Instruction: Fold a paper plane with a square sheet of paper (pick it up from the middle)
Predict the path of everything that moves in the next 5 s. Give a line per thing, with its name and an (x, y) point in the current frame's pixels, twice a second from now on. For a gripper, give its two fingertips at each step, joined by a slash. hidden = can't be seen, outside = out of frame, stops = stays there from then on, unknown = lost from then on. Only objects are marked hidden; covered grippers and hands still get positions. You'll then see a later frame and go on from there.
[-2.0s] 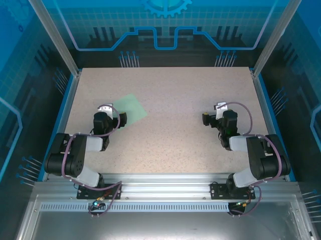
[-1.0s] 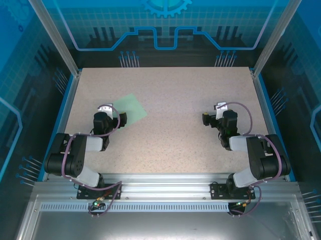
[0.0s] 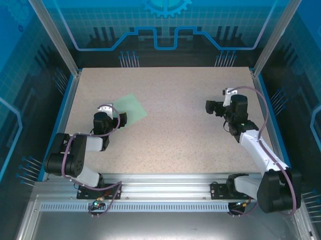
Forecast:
light green paper sheet: (126, 112) (126, 112) (126, 112) (127, 112) (135, 115) (159, 124) (164, 126) (164, 126) (174, 130) stops
robot's left gripper: (106, 113)/(122, 113) (100, 105)/(117, 101) (127, 101)/(140, 95) (127, 113)/(140, 106) (139, 120)/(153, 115) (168, 134)/(182, 133) (144, 127)/(159, 122) (133, 128)/(148, 123) (130, 126)/(144, 123) (130, 128)/(145, 125) (131, 129)/(146, 126)
robot's right gripper: (210, 102)/(227, 102) (199, 112)/(213, 113) (188, 118)/(202, 119) (188, 119)/(203, 121) (191, 120)/(207, 122) (199, 120)/(215, 124) (176, 119)/(186, 120) (166, 127)/(175, 128) (176, 135)/(186, 135) (169, 126)/(185, 122) (168, 129)/(183, 126)

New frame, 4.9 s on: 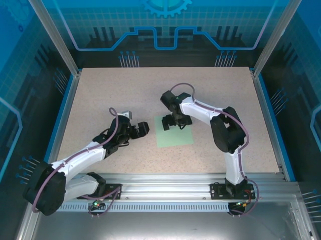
light green paper sheet: (174, 130) (174, 130) (174, 130) (174, 130) (173, 129) (172, 127) (171, 127) (174, 130) (177, 132) (179, 132) (180, 133)
robot's left gripper: (131, 130)/(146, 126) (132, 129)/(146, 126) (132, 129)/(147, 126) (132, 129)/(147, 126) (132, 130)/(147, 126) (132, 129)/(147, 126) (132, 129)/(147, 125) (140, 129)/(154, 126) (144, 130)/(157, 127) stops
robot's right gripper: (169, 129)/(184, 125) (166, 130)/(181, 127) (166, 131)/(181, 129) (166, 131)/(179, 130) (168, 131)/(178, 130) (171, 130)/(175, 129) (165, 124)/(169, 124) (175, 130)/(182, 132) (180, 132)/(188, 134) (183, 132)/(193, 135) (185, 133)/(194, 135)

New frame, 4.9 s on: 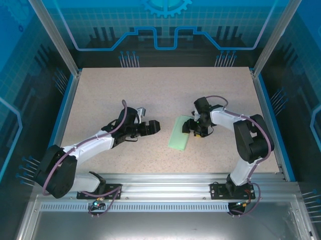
robot's left gripper: (146, 129)/(159, 127) (147, 129)/(160, 127) (147, 129)/(160, 127) (148, 129)/(160, 127) (148, 129)/(160, 127) (149, 129)/(160, 127) (156, 129)/(159, 128) (170, 128)/(170, 128) (175, 129)/(175, 129) (175, 131)/(175, 131) (174, 133)/(175, 133)

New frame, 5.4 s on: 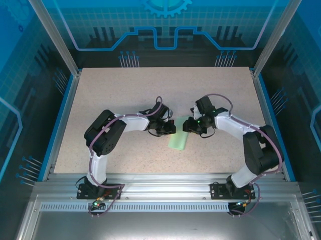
robot's right gripper: (184, 130)/(189, 131) (180, 138)/(181, 138) (181, 140)/(182, 140) (181, 138)/(183, 139) (182, 144)/(184, 144) (182, 145)/(184, 146) (183, 148)/(184, 148) (182, 149)/(184, 150) (185, 137)/(187, 137) (185, 140)/(186, 141) (186, 134)/(187, 135)

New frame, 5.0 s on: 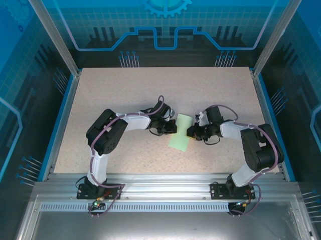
robot's left gripper: (175, 133)/(176, 133) (175, 133)/(176, 133) (175, 133)/(176, 132) (175, 133)/(176, 133) (175, 133)/(176, 133) (176, 133)/(176, 132) (176, 133)/(176, 133) (176, 133)/(176, 133) (176, 133)/(176, 133) (173, 134)/(174, 134) (167, 133)/(171, 133)
robot's right gripper: (186, 135)/(187, 136) (186, 135)/(188, 136) (186, 128)/(188, 129) (188, 130)/(189, 131) (188, 123)/(189, 124) (189, 124)/(190, 125) (190, 120)/(192, 122) (191, 119)/(193, 120) (192, 120)/(193, 121) (193, 118)/(198, 120) (187, 127)/(193, 129)

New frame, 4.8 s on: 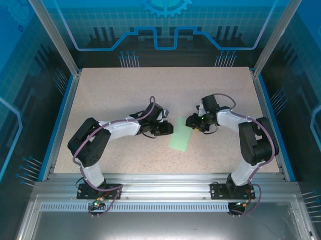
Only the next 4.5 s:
light green paper sheet: (181, 134) (181, 134) (181, 134) (179, 133) (172, 126) (172, 128) (175, 130) stops
robot's left gripper: (169, 132)/(172, 132) (167, 133)/(170, 133) (166, 133)/(170, 133) (165, 132)/(169, 132) (151, 129)/(155, 128) (148, 128)/(152, 127) (144, 130)/(149, 129) (143, 130)/(149, 128) (167, 128)/(169, 128) (169, 134)/(170, 133)
robot's right gripper: (187, 125)/(193, 128) (187, 129)/(193, 131) (186, 129)/(191, 131) (183, 129)/(184, 130) (174, 122)/(174, 122) (171, 126)/(173, 127) (173, 121)/(187, 120) (181, 130)/(193, 132) (180, 129)/(188, 133) (179, 129)/(186, 132)

